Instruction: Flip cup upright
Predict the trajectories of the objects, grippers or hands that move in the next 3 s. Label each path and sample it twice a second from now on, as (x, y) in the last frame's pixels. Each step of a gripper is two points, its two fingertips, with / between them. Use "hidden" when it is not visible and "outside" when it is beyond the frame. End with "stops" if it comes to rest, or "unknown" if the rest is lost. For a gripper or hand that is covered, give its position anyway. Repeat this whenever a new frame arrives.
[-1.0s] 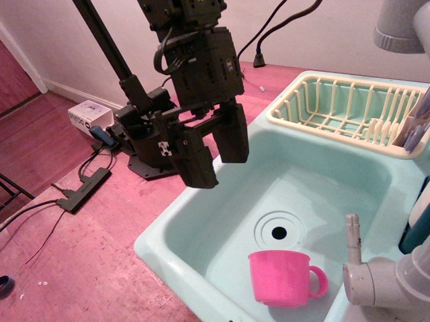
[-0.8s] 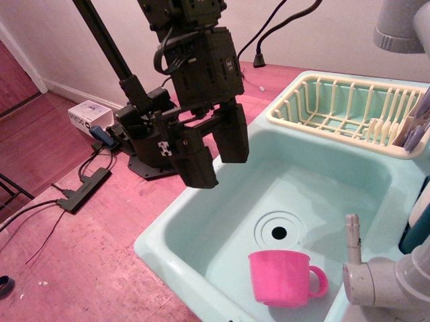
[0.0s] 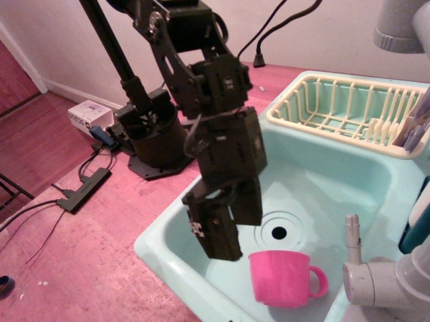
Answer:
pink plastic cup: (283, 278) (283, 278) (285, 280) (283, 264) (282, 248) (269, 248) (263, 242)
black robot gripper: (226, 257)/(249, 222) (233, 271)/(253, 235) (251, 292)/(267, 256) (253, 279)/(267, 250) (256, 266)/(267, 245) (239, 265)/(258, 234) (215, 274)/(245, 231)

